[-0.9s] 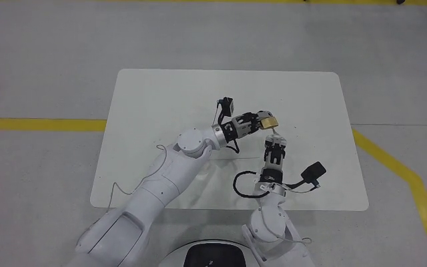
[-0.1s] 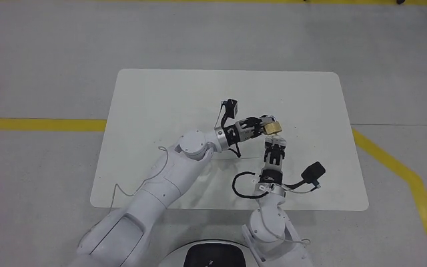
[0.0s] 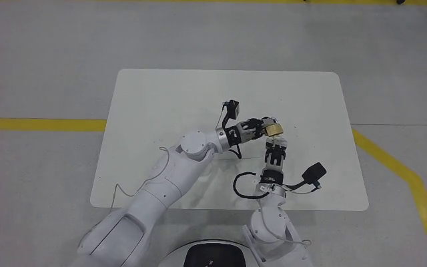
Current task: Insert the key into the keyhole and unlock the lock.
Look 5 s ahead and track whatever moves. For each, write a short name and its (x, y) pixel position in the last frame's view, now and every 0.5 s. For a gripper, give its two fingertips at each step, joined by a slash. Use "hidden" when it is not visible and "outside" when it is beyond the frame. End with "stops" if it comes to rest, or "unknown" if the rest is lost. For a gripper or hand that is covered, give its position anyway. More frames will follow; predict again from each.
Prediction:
brass padlock: (273, 127) (272, 128) (258, 117) (247, 110) (245, 115) (249, 122) (254, 127) (256, 126) (254, 121) (250, 119) (248, 121)
small silver key: (276, 136) (277, 138) (264, 126) (254, 117) (252, 119) (256, 127) (261, 131) (263, 130) (260, 126) (255, 126) (252, 129)
left gripper: (276, 121)/(273, 125) (275, 121)/(272, 127) (259, 110)/(258, 115) (247, 104)/(248, 110) (245, 110)/(245, 116) (250, 119)/(248, 124) (254, 124)/(253, 129) (257, 123)/(255, 128) (254, 117)/(253, 123) (252, 114)/(250, 120) (250, 115)/(248, 121)
right gripper: (275, 138)/(279, 136) (278, 139)/(286, 133) (282, 150)/(291, 134) (278, 147)/(299, 130) (269, 136)/(285, 128) (262, 132)/(269, 129) (260, 133)/(265, 130) (262, 132)/(268, 129) (263, 136)/(280, 125) (257, 141)/(280, 125) (249, 143)/(266, 128)

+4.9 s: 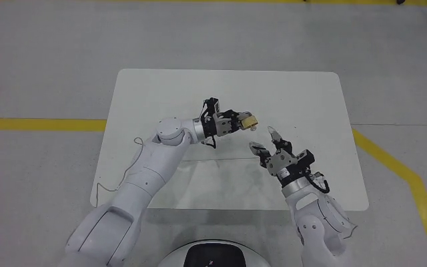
brass padlock: (248, 120) (248, 125) (248, 126) (248, 127) (249, 127) (250, 127) (249, 127) (247, 126) (246, 124) (220, 127) (216, 136)
small silver key: (252, 127) (252, 133) (252, 135) (252, 136) (254, 136) (255, 136) (255, 136) (253, 135) (251, 132) (225, 135) (220, 144)
left gripper: (250, 114)/(248, 120) (251, 119)/(249, 124) (252, 121)/(249, 126) (252, 122)/(249, 127) (252, 122)/(249, 127) (252, 122)/(249, 127) (251, 122)/(248, 127) (249, 120)/(247, 126) (247, 119)/(245, 124) (220, 122)/(218, 127) (217, 130)/(214, 135)
right gripper: (250, 143)/(270, 127) (247, 141)/(255, 133) (250, 139)/(254, 135) (250, 138)/(254, 136) (252, 137)/(255, 135) (254, 137)/(257, 136) (254, 137)/(256, 137) (249, 140)/(262, 132) (242, 145)/(272, 124) (240, 149)/(278, 121) (240, 149)/(278, 121)

